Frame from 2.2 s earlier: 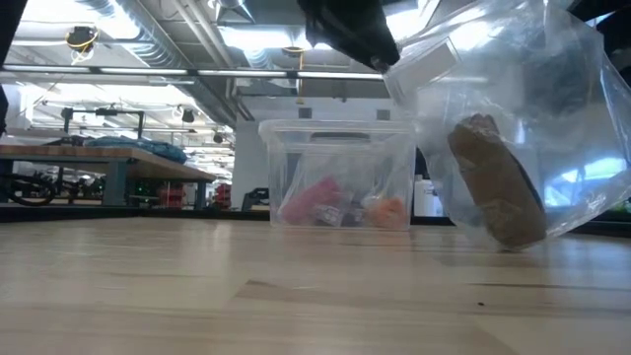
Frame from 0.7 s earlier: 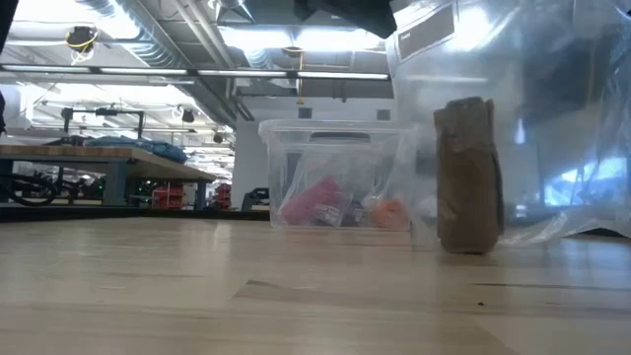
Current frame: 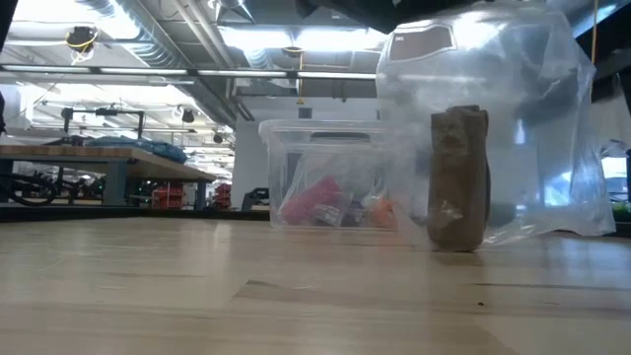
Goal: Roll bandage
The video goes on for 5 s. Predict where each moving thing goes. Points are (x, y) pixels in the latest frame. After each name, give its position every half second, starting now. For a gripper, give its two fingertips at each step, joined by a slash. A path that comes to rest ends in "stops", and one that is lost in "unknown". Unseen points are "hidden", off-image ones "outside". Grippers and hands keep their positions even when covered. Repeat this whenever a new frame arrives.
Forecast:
clear zip bag: (493, 123) (513, 108) (524, 113) (536, 118) (547, 123) (558, 123) (569, 123) (575, 126) (577, 132) (579, 137) (579, 138)
brown bandage roll: (458, 178) (479, 165) (496, 170) (513, 176) (529, 181) (557, 193) (584, 205) (593, 212) (591, 215) stops
robot's left gripper: (393, 24)/(393, 24) (396, 17)/(396, 17) (398, 21)/(398, 20) (418, 42)/(431, 31) (436, 41)/(444, 36) (427, 46)/(427, 46) (400, 71)/(400, 71) (447, 52)/(458, 47) (471, 57)/(493, 46) (484, 46)/(491, 42) (483, 49)/(483, 49)
robot's right gripper: (398, 4)/(394, 9) outside (449, 4)/(445, 6) (453, 24)/(449, 26) (449, 22)/(446, 24) (452, 18)/(448, 20) (489, 15)/(485, 18) (499, 35)/(495, 37) (499, 39)/(495, 41) (498, 32)/(494, 34) (501, 15)/(492, 24)

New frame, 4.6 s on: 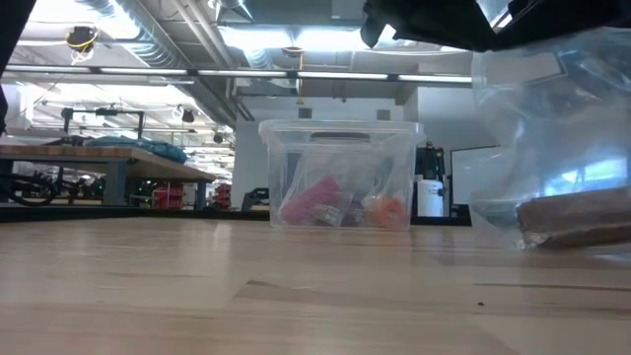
clear zip bag: (580, 138) (579, 138) (579, 138) (579, 138) (580, 137) (592, 134) (596, 133) (595, 133) (580, 123) (540, 106) (535, 119)
brown bandage roll: (588, 218) (588, 218) (588, 218) (588, 218) (590, 218) (604, 220) (609, 221) (608, 221) (596, 210) (562, 176) (552, 200)
robot's left gripper: (486, 45)/(488, 44) (481, 51)/(481, 51) (482, 50)/(482, 50) (482, 50)/(482, 50) (478, 48)/(478, 48) (460, 55)/(460, 55) (507, 25)/(527, 13) (517, 39)/(528, 34) (494, 29)/(494, 29) outside (443, 2)/(443, 2)
robot's right gripper: (498, 30)/(494, 33) (511, 3)/(494, 17) (503, 17)/(485, 32) (491, 35)/(487, 38) (510, 32)/(506, 34) (545, 27)/(540, 30) (540, 27)/(534, 30) (539, 26)/(533, 29) (539, 8)/(533, 12) outside outside

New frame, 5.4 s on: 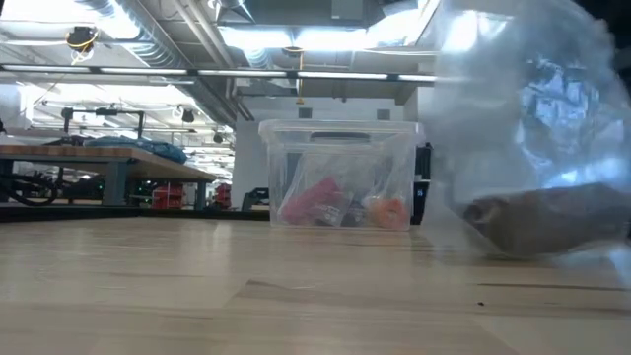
clear zip bag: (530, 128) (534, 133) (597, 207) stops
brown bandage roll: (544, 219) (532, 223) (606, 228) hidden hidden hidden hidden hidden hidden hidden hidden
clear plastic bin: (340, 176) (340, 176) (340, 176) (340, 176) (340, 176) (339, 175) (344, 172) (348, 170) (344, 170) (349, 167) (355, 173)
clear lid with black handle: (340, 128) (340, 128) (340, 128) (340, 128) (340, 128) (340, 127) (348, 121) (355, 116) (355, 112) (366, 115) (380, 118)
bagged pink bandage roll: (311, 200) (311, 200) (311, 200) (311, 200) (311, 200) (311, 200) (315, 200) (319, 199) (316, 197) (325, 197) (331, 200)
bagged orange bandage roll: (386, 212) (386, 212) (386, 212) (386, 212) (386, 212) (385, 212) (391, 208) (396, 204) (392, 202) (398, 196) (404, 205)
robot's left gripper: outside (298, 41)/(312, 38) (246, 107)/(261, 105) (255, 142)/(269, 132) (265, 143)/(278, 130) (270, 138)/(283, 124) (271, 131)/(283, 118) (281, 120)/(292, 105) (289, 109)/(299, 91) (289, 109)/(299, 92) (291, 121)/(301, 106)
robot's right gripper: outside/(586, 39) (488, 42)/(481, 53) (426, 100)/(434, 114) (412, 120)/(421, 141) (402, 126)/(411, 148) (401, 120)/(409, 144) (405, 97)/(411, 123) (408, 108)/(416, 132) (409, 105)/(414, 128) (411, 99)/(416, 122) (421, 117)/(430, 139)

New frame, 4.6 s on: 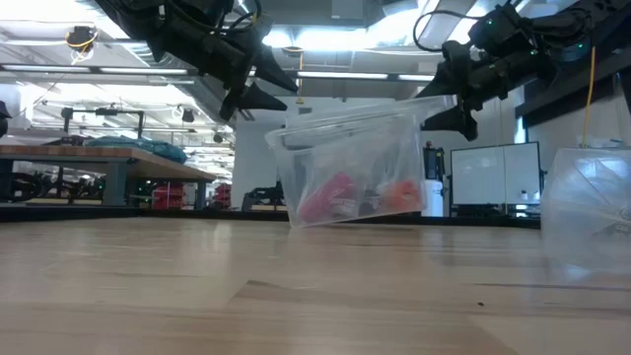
clear plastic bin: (351, 167) (356, 174) (359, 178) (360, 179) (374, 183) stops
clear lid with black handle: (369, 115) (383, 119) (394, 122) (401, 116) (409, 106) (370, 117) (319, 132) (268, 148) (266, 178) (265, 207) (263, 231)
bagged pink bandage roll: (327, 197) (332, 200) (334, 202) (335, 202) (353, 203) stops
bagged orange bandage roll: (400, 195) (405, 207) (407, 214) (408, 214) (418, 215) stops
robot's left gripper: (289, 109)/(299, 92) (292, 124)/(302, 110) (293, 129)/(303, 115) (293, 130)/(303, 117) (298, 123)/(307, 108) (291, 43)/(295, 19) outside outside outside (272, 25)/outside (309, 51)/(315, 24)
robot's right gripper: (410, 101)/(417, 124) (425, 119)/(435, 142) (437, 117)/(447, 139) (451, 115)/(457, 129) (461, 104)/(462, 108) (453, 57)/(452, 62) (389, 108)/(387, 108) (352, 166)/(350, 162) (391, 158)/(373, 150) outside/(579, 79) outside

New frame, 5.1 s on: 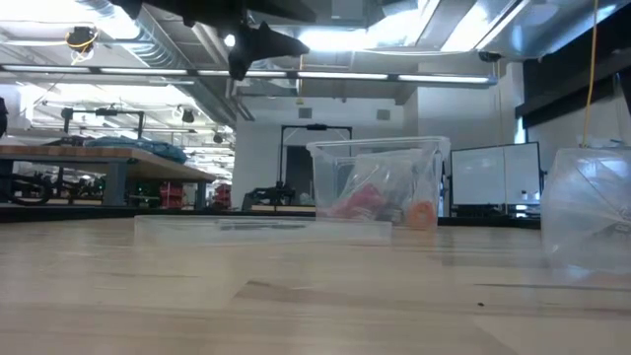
clear zip bag: (601, 209) (589, 207) (599, 163) (483, 124) (367, 85) (363, 128) (361, 142) (361, 138) (362, 137) (366, 145) (369, 153)
brown bandage roll: hidden hidden (613, 192) (497, 152) (381, 111) (367, 157) (368, 172) (379, 167) (386, 166) (379, 176) (372, 185)
robot's left gripper: (311, 50)/(317, 23) (311, 47)/(317, 18) outside outside outside outside outside outside outside (256, 5)/outside (271, 48)/(277, 40)
robot's right gripper: outside outside outside outside (366, 35)/(366, 35) (367, 70)/(367, 70) (376, 122)/(377, 123) (393, 125)/(397, 126) (379, 93)/(386, 98) (381, 91)/(386, 95) (384, 167)/(389, 168)

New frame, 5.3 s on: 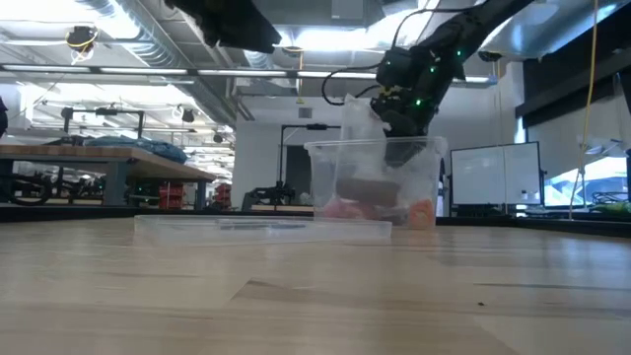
clear zip bag: (371, 158) (366, 156) (374, 164) (381, 166) (383, 164) (386, 164) stops
brown bandage roll: (368, 191) (370, 190) (376, 192) (382, 192) (383, 192) (386, 192) (390, 191) stops
clear plastic bin: (376, 183) (376, 183) (378, 183) (383, 183) (384, 182) (388, 182) (393, 182) stops
bagged orange bandage roll: (421, 215) (421, 215) (423, 215) (427, 215) (428, 215) (434, 215) (441, 215) stops
robot's left gripper: (276, 53)/(282, 46) (279, 49)/(284, 45) (277, 56)/(282, 52) (283, 63)/(289, 60) (282, 64)/(289, 61) (280, 69)/(285, 65) (249, 105)/(254, 103) (207, 168)/(215, 165) (195, 222)/(202, 225) (206, 224)/(207, 225) (211, 206)/(211, 206)
robot's right gripper: (384, 171)/(389, 173) (391, 120)/(397, 122) (348, 123)/(354, 126) (365, 155)/(371, 156) (360, 134)/(368, 140) (380, 110)/(384, 121) (400, 119)/(399, 123) (404, 105)/(401, 103) (428, 110)/(421, 114) (434, 126)/(425, 133) (436, 148)/(431, 153)

